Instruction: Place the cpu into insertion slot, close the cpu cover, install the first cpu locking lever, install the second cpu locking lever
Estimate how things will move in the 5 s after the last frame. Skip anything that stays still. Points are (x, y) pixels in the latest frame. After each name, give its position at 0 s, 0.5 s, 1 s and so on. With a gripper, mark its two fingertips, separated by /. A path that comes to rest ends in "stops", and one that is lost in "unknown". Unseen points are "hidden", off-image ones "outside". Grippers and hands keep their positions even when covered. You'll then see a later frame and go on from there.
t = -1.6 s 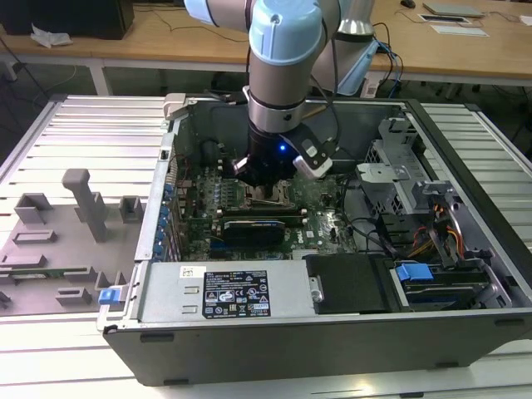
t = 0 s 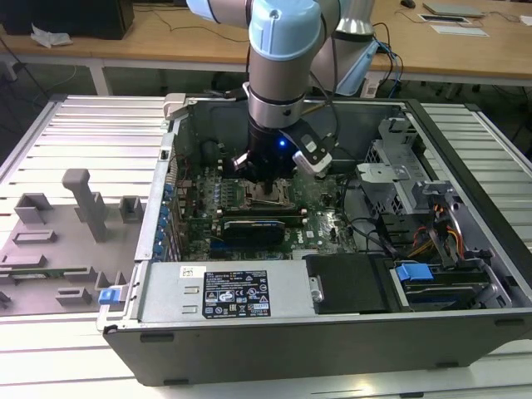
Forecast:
gripper: (267, 190)/(266, 190) (267, 189)/(267, 189) (267, 195)/(266, 195) (270, 197)/(270, 197) (273, 199)/(273, 199) (273, 198)/(273, 198) (273, 197)/(273, 197) (274, 193)/(274, 193) stops

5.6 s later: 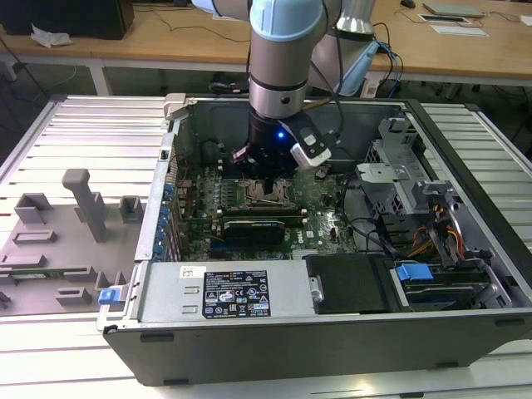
gripper: (267, 190)/(267, 190) (266, 189)/(265, 189) (261, 189)/(261, 189) (255, 190)/(255, 190) (252, 192)/(252, 192) (252, 194)/(251, 194) (252, 192)/(251, 192) (252, 190)/(252, 190) (265, 190)/(265, 190) (267, 182)/(267, 182) (267, 178)/(267, 178)

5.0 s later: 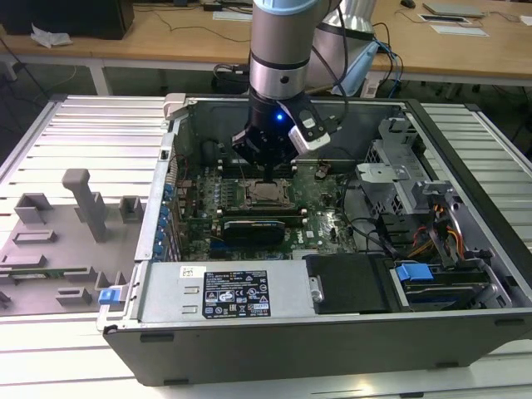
gripper: (267, 178)/(267, 178) (267, 178)/(267, 178) (267, 178)/(267, 178) (262, 178)/(262, 178) (248, 178)/(247, 178) (239, 178)/(238, 178) (235, 176)/(235, 176) (234, 173)/(234, 173) (233, 173)/(233, 173) (232, 170)/(232, 170) (229, 167)/(229, 167)

